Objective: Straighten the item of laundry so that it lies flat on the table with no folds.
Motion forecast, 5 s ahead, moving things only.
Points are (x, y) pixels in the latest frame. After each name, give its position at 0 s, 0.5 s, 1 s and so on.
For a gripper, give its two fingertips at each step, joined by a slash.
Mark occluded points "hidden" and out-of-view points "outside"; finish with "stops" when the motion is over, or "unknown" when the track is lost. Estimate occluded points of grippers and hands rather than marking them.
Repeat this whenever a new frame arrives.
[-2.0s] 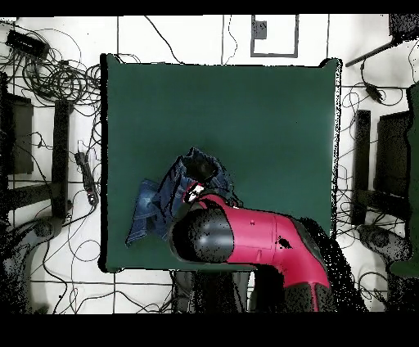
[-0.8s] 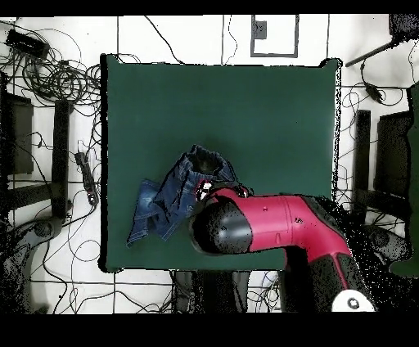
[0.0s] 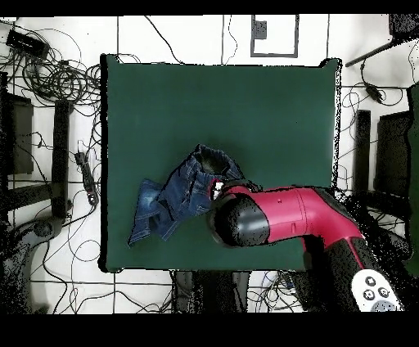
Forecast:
blue denim jeans: (188, 191) (185, 191) (198, 190) (222, 189) (228, 186) (230, 183) (232, 185) stops
gripper: (232, 182)/(232, 182) (223, 178)/(223, 178) (242, 181)/(242, 181) (280, 184)/(280, 184) (286, 176)/(286, 176) (287, 168)/(292, 168) (287, 159)/(302, 158) (287, 158)/(303, 156) (234, 165)/(250, 161) (179, 173)/(194, 167) (184, 172)/(199, 168)

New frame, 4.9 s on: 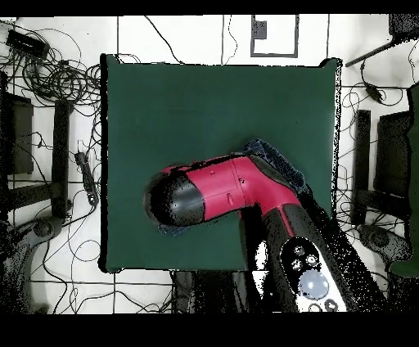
gripper: (184, 172)/(199, 168) (182, 171)/(197, 166) (167, 174)/(181, 171) (167, 176)/(180, 173) (182, 171)/(196, 170) (198, 169)/(212, 169) (198, 174)/(211, 174) (195, 179)/(208, 179) (187, 180)/(199, 179) (183, 181)/(195, 180) (189, 180)/(190, 179)

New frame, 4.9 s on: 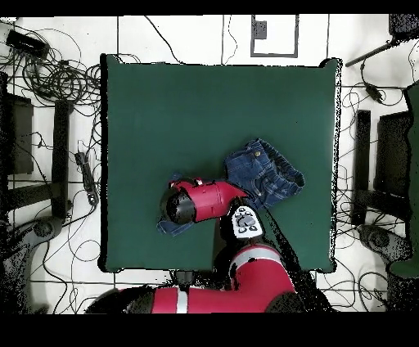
blue denim jeans: (233, 185) (233, 185) (235, 185) (235, 184) (218, 192) (201, 205) (201, 207) (217, 208) (255, 212) (300, 214) (333, 208)
gripper: (185, 181)/(194, 180) (190, 180)/(190, 180) (191, 179)/(191, 179) (202, 184)/(202, 184) (197, 199)/(197, 199) (186, 218)/(186, 218) (188, 206)/(188, 206) (232, 198)/(232, 198) (306, 201)/(306, 201) (373, 220)/(373, 220) (414, 211)/(414, 211)

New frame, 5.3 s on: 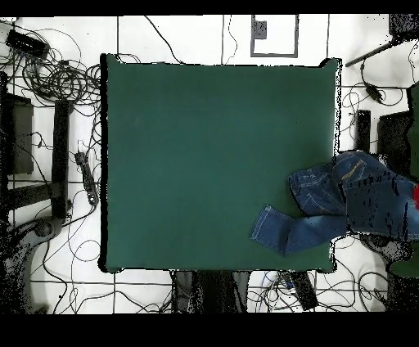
blue denim jeans: (342, 203) (332, 198) (312, 195) (301, 189) (293, 184) (283, 180) (275, 177) stops
gripper: outside (393, 172)/(393, 172) (350, 148)/(350, 148) (308, 137)/(308, 137) (273, 133)/(274, 133) (244, 135)/(244, 135) (225, 132)/(225, 132) (237, 130)/(237, 130) (269, 136)/(269, 136) (288, 144)/(288, 144) (283, 145)/(290, 146)

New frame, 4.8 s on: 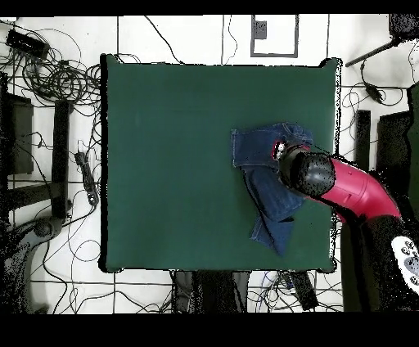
gripper: (287, 146)/(288, 146) (280, 145)/(294, 148) (284, 140)/(298, 143) (270, 130)/(285, 131) (239, 126)/(254, 127) (234, 134)/(248, 135) (235, 149)/(248, 150) (237, 151)/(249, 152) (239, 150)/(250, 151) (248, 149)/(248, 149) (248, 149)/(248, 149)

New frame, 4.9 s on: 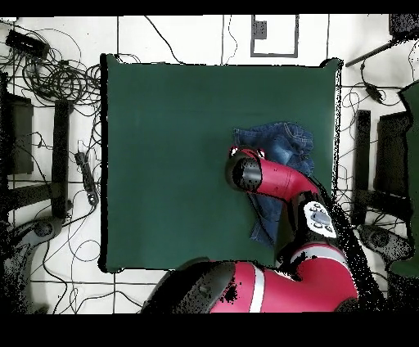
blue denim jeans: (275, 177) (274, 178) (265, 178) (258, 177) stops
gripper: (248, 149)/(248, 149) (245, 150)/(246, 150) (230, 153)/(231, 153) (216, 156)/(226, 157) (223, 155)/(235, 157) (223, 155)/(235, 157) (211, 154)/(223, 155) (201, 153)/(213, 154) (201, 152)/(213, 154) (202, 151)/(213, 153) (207, 150)/(207, 150)

